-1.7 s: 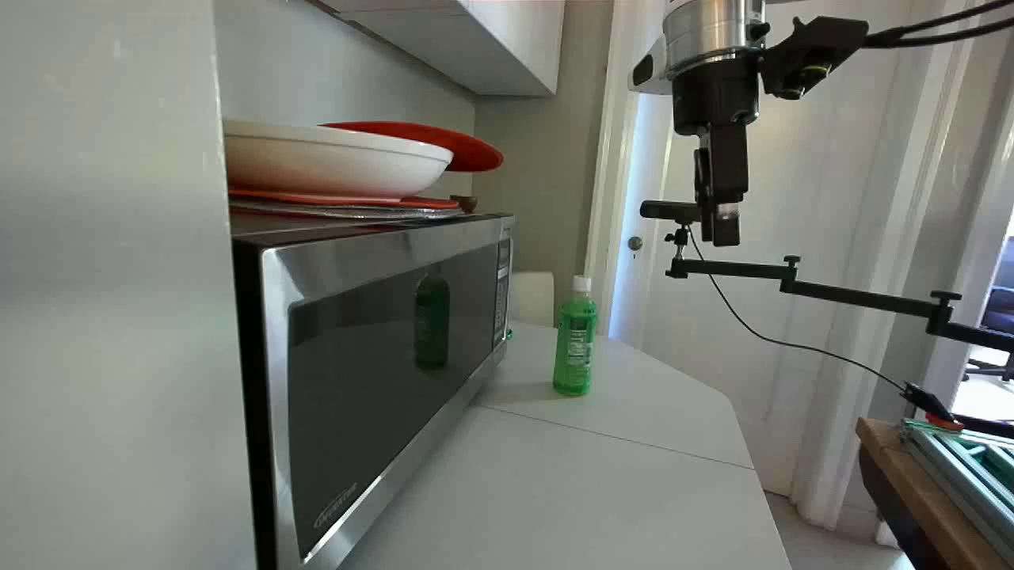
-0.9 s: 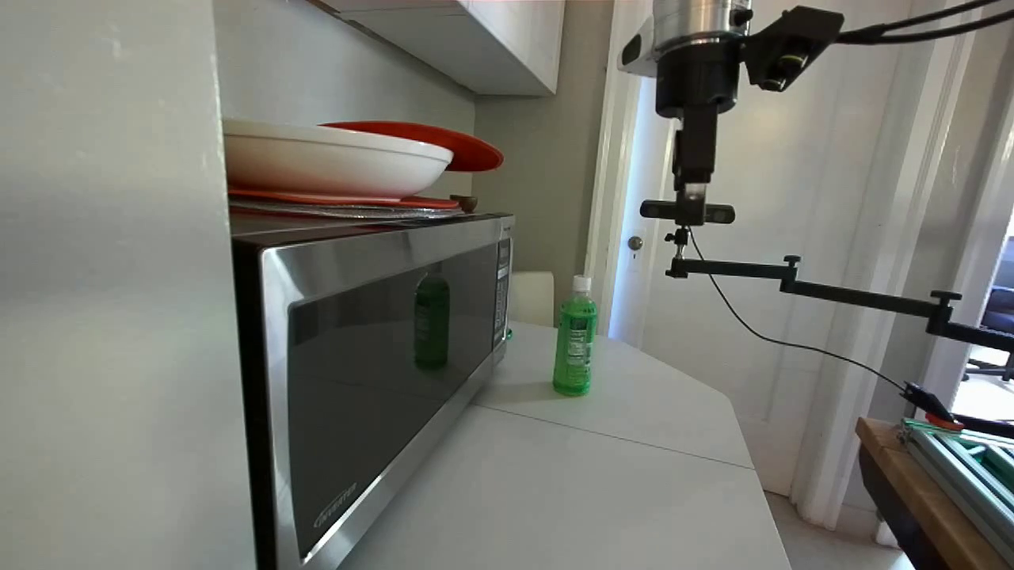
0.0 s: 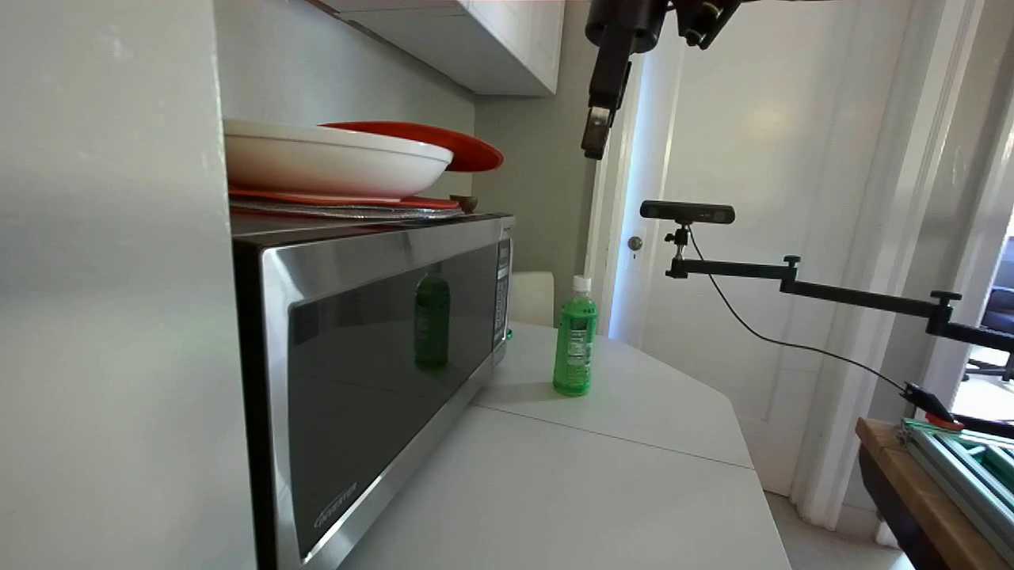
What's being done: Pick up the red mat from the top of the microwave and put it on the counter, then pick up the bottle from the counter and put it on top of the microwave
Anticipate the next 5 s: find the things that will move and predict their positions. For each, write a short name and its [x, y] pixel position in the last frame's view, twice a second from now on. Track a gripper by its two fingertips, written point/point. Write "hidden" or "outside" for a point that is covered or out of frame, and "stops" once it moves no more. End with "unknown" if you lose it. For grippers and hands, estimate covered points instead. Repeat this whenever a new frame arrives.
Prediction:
red round mat: [396, 147] [396, 147] [396, 147] [396, 147] [396, 147] [396, 147] [396, 146] [387, 135] [377, 114] [383, 89] [419, 84]
gripper: [592, 158]/[591, 153] [566, 150]/[575, 170] [500, 128]/[513, 159] [483, 124]/[502, 159] [476, 120]/[495, 157] [460, 129]/[481, 171] [455, 138]/[464, 158] [457, 144]/[458, 146] [461, 106]/[462, 108] [496, 80]/[497, 82] [543, 69]/[544, 71]

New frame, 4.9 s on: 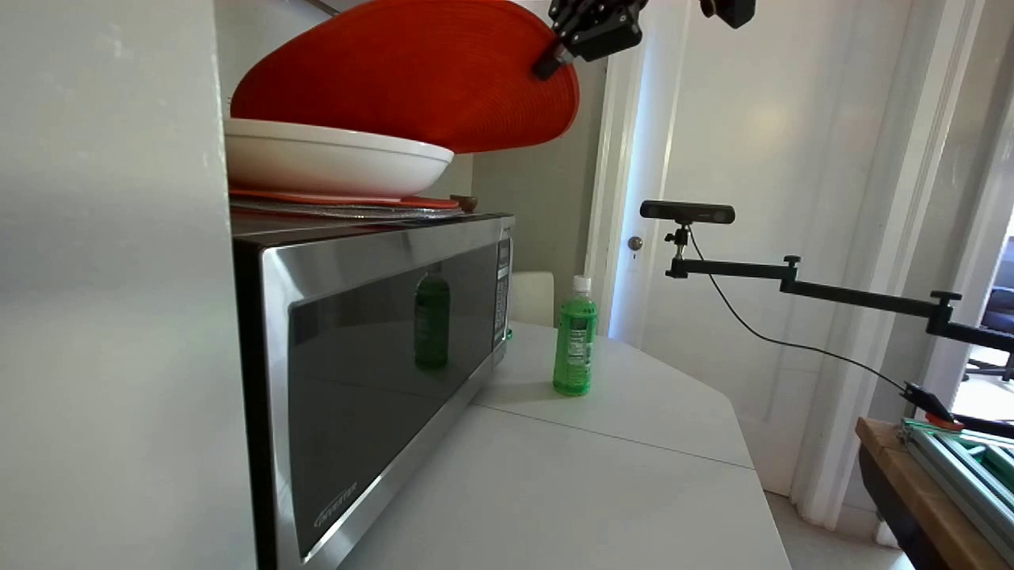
red round mat: [406, 78] [507, 126] [608, 174] [751, 293] [575, 309] [582, 390] [559, 421] [568, 471] [575, 489] stops
gripper: [535, 71]/[536, 72] [622, 57]/[624, 58] [705, 96]/[708, 97] [710, 121]/[714, 122] [636, 187]/[639, 188] [612, 240]/[615, 241] [592, 269]/[595, 270] [574, 259]/[615, 272] [591, 230]/[667, 244] [596, 126]/[664, 139] [591, 149]/[631, 156]

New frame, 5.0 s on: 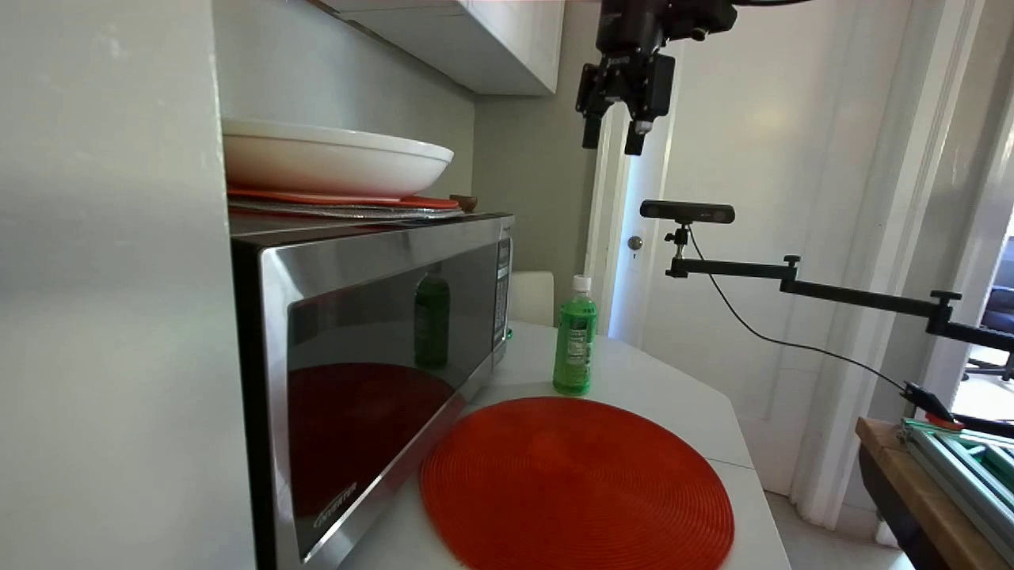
green bottle with white cap: [575, 340] [575, 340] [575, 340] [575, 340] [575, 340] [575, 340] [575, 340] [574, 340] [574, 340] [586, 315] [617, 257]
gripper: [591, 149]/[631, 156] [596, 194]/[613, 199] [593, 201]/[608, 209] [588, 233]/[589, 245] [590, 245]/[586, 257] [583, 256]/[578, 270] [589, 269]/[583, 283] [590, 282]/[586, 291] [588, 285]/[586, 291] [592, 258]/[591, 263] [632, 194]/[636, 196]

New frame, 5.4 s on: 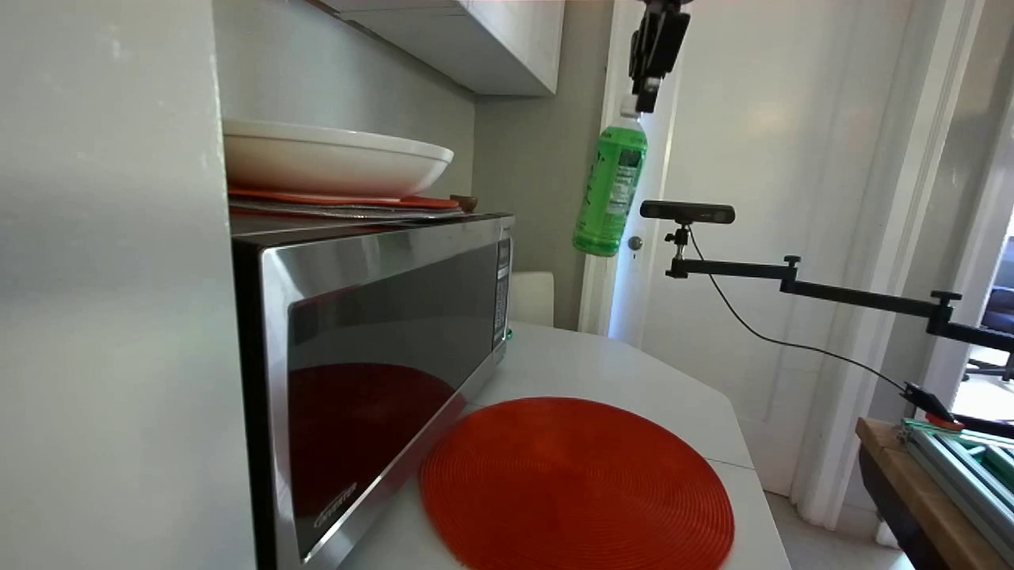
green bottle with white cap: [612, 182] [571, 96] [548, 82] [537, 58] [513, 34] [473, 34] [441, 53] [419, 70] [414, 84] [413, 98] [414, 107]
gripper: [637, 111]/[643, 112] [614, 26]/[620, 22] [592, 14]/[597, 9] outside outside outside outside outside [458, 23]/[451, 12] [456, 38]/[448, 28] [455, 48]/[446, 39]

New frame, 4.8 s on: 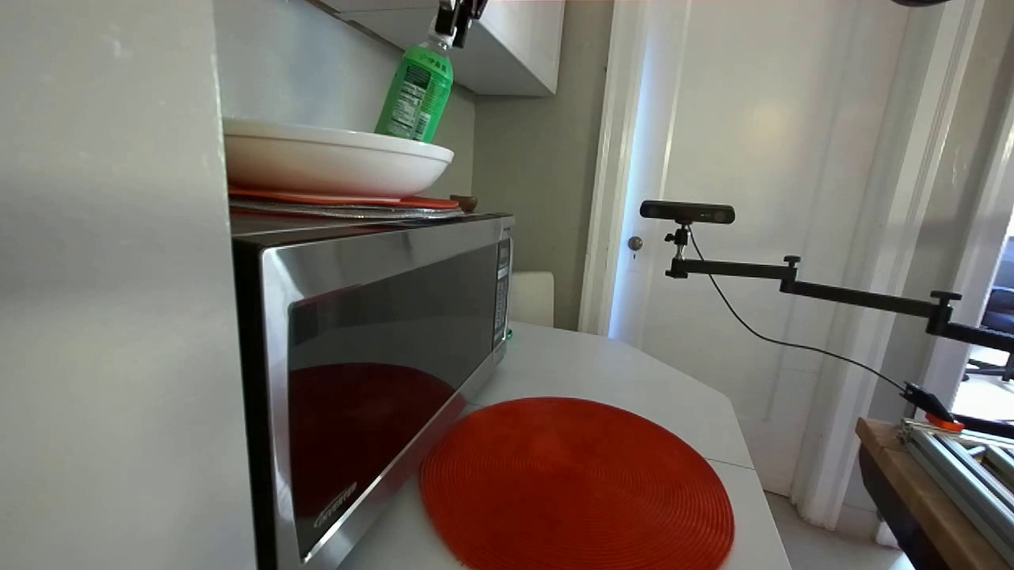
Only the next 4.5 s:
green bottle with white cap: [412, 106] [416, 108] [417, 110] [415, 111] [407, 116] [395, 125] [383, 135] stops
gripper: [454, 46]/[445, 37] [456, 48]/[446, 40] [456, 51]/[446, 43] [454, 52]/[443, 44] [451, 56]/[438, 47] [460, 66]/[433, 46] [471, 64]/[443, 42] [533, 27]/outside [545, 114]/[541, 104] [555, 162]/[555, 158]

